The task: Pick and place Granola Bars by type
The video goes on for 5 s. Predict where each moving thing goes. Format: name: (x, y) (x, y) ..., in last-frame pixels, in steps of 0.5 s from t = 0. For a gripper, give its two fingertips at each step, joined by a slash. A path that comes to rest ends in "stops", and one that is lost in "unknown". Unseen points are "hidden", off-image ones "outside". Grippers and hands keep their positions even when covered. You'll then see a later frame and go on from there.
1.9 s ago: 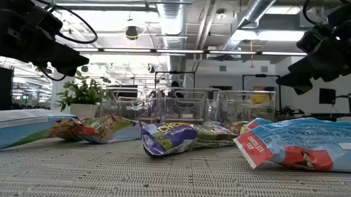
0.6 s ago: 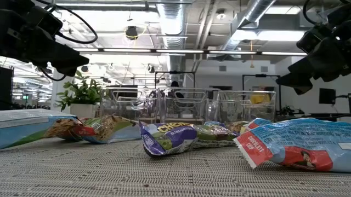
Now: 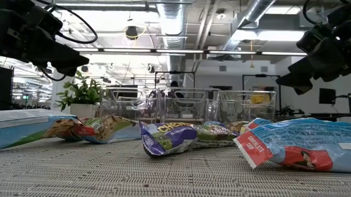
robot's left gripper: (87, 61)/(78, 55) (87, 61)/(78, 55) (85, 66)/(86, 51) (67, 78)/(72, 66) (73, 83)/(79, 75) (54, 120)/(59, 119) (60, 127)/(66, 127) (65, 127)/(65, 127) (65, 122)/(65, 122) (103, 63)/(103, 63) (127, 5)/(127, 5)

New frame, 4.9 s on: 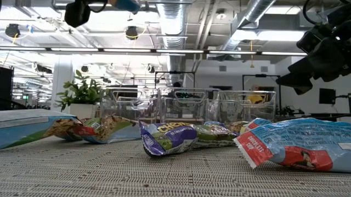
blue granola bar with tan ends: (124, 3) (127, 27) (131, 58) (134, 98) (131, 117) stops
robot's left gripper: (128, 4)/(128, 4) (133, 23)/(133, 23) (132, 60)/(132, 60) (134, 97)/(134, 97) (135, 99)/(140, 97) (147, 64)/(151, 59) outside outside outside (8, 47)/(2, 22) outside

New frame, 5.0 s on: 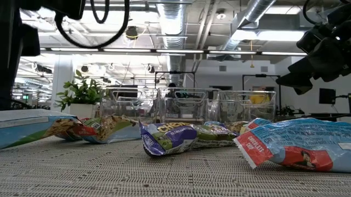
blue granola bar with tan ends: (30, 127) (30, 127) (31, 127) (34, 121) (66, 31) hidden hidden hidden (137, 60) (140, 94) (139, 114)
blue granola bar with red ends: (111, 130) (111, 130) (113, 130) (118, 131) stops
purple Chewy granola bar: (184, 137) (184, 137) (188, 138) (199, 138) stops
blue granola bar with red ends: (299, 144) (299, 144) (303, 144) (311, 144) stops
robot's left gripper: outside outside outside outside (57, 44)/(55, 38) outside (140, 5)/(141, 2) (140, 47)/(142, 47) (136, 65)/(138, 65) (142, 97)/(143, 97) (140, 97)/(146, 97)

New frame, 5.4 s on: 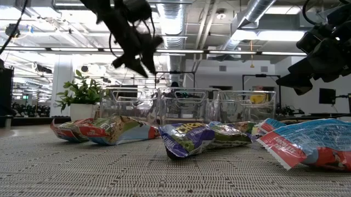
blue granola bar with red ends: (80, 131) (80, 131) (80, 131) (80, 131) (80, 131) (80, 131) (80, 131) (80, 131) (88, 127) (143, 48) hidden
blue granola bar with red ends: (119, 131) (119, 131) (119, 131) (119, 131) (119, 131) (119, 131) (119, 131) (119, 131) (126, 131) stops
purple Chewy granola bar: (201, 138) (201, 138) (201, 138) (201, 138) (201, 138) (201, 138) (201, 138) (201, 138) (211, 140) stops
blue granola bar with red ends: (313, 144) (313, 144) (313, 144) (313, 144) (313, 144) (313, 144) (313, 144) (313, 144) (321, 145) stops
robot's left gripper: (148, 78)/(155, 75) (151, 28)/(156, 21) outside outside (101, 44)/(112, 29) (83, 111)/(99, 105) (91, 128)/(106, 125) (86, 140)/(99, 138) (101, 135)/(103, 134) (150, 61)/(152, 58) outside

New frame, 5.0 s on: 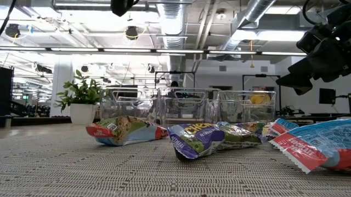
blue granola bar with red ends: hidden (168, 3) (167, 43) (182, 56) (191, 80) (188, 93) (186, 107) (184, 120) stops
robot's left gripper: outside (176, 10)/(177, 7) (167, 45)/(169, 43) (184, 57)/(185, 56) (190, 84)/(191, 84) (188, 85)/(192, 85) (194, 55)/(198, 51) (170, 25)/(171, 14) (132, 11)/outside (97, 39)/(101, 17) (114, 55)/(123, 42)

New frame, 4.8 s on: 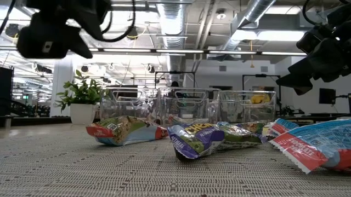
blue granola bar with red ends: (126, 131) (126, 131) (126, 131) (120, 130) (130, 121) (151, 106) (206, 50) (244, 14) (217, 56) (182, 97) (184, 119)
robot's left gripper: (93, 56)/(101, 40) (135, 77)/(147, 67) (136, 105)/(154, 96) (129, 139)/(147, 136) (129, 140)/(141, 139) (151, 130)/(154, 129) (237, 21)/(241, 17) (247, 6)/(249, 1) (218, 52)/(220, 50) (185, 81)/(187, 80) (189, 79)/(190, 78)

